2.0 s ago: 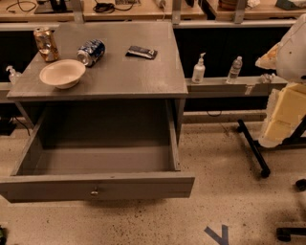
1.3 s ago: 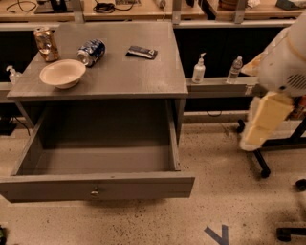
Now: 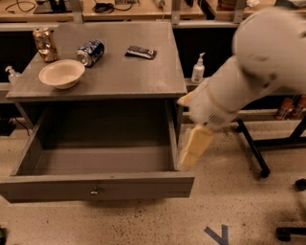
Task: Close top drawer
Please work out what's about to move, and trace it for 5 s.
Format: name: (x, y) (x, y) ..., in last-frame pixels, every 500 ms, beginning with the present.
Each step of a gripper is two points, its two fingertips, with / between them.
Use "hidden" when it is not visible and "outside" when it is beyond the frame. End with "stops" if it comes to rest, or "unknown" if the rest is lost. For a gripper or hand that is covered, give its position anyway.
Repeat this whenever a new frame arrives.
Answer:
grey top drawer: (101, 150) (101, 150) (101, 150) (101, 149) (101, 147) (101, 145) (102, 141) (103, 133) (104, 128) (104, 125) (104, 125)
robot gripper with yellow fingers: (182, 168)/(178, 102) (167, 181)/(160, 116) (152, 194)/(142, 131) (141, 201)/(130, 144) (136, 197)/(128, 153) (134, 192)/(127, 158) (134, 185)/(128, 152) (136, 170)/(131, 139) (136, 160)/(132, 131) (137, 151)/(134, 122) (141, 143)/(137, 111)

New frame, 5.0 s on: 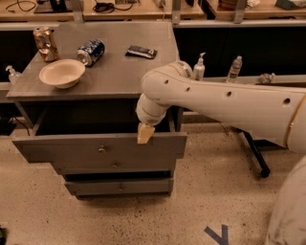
grey top drawer: (104, 125) (104, 125) (104, 125) (104, 125) (104, 125) (105, 123) (106, 116) stops
robot gripper with yellow fingers: (141, 143)/(137, 111) (140, 145)/(136, 118) (133, 154)/(132, 150) (122, 180)/(121, 177) (118, 185)/(117, 182) (118, 180)/(118, 177) (122, 167)/(121, 165) (128, 160)/(126, 157) (131, 157)/(130, 155) (132, 154)/(131, 151) (133, 150)/(132, 147)

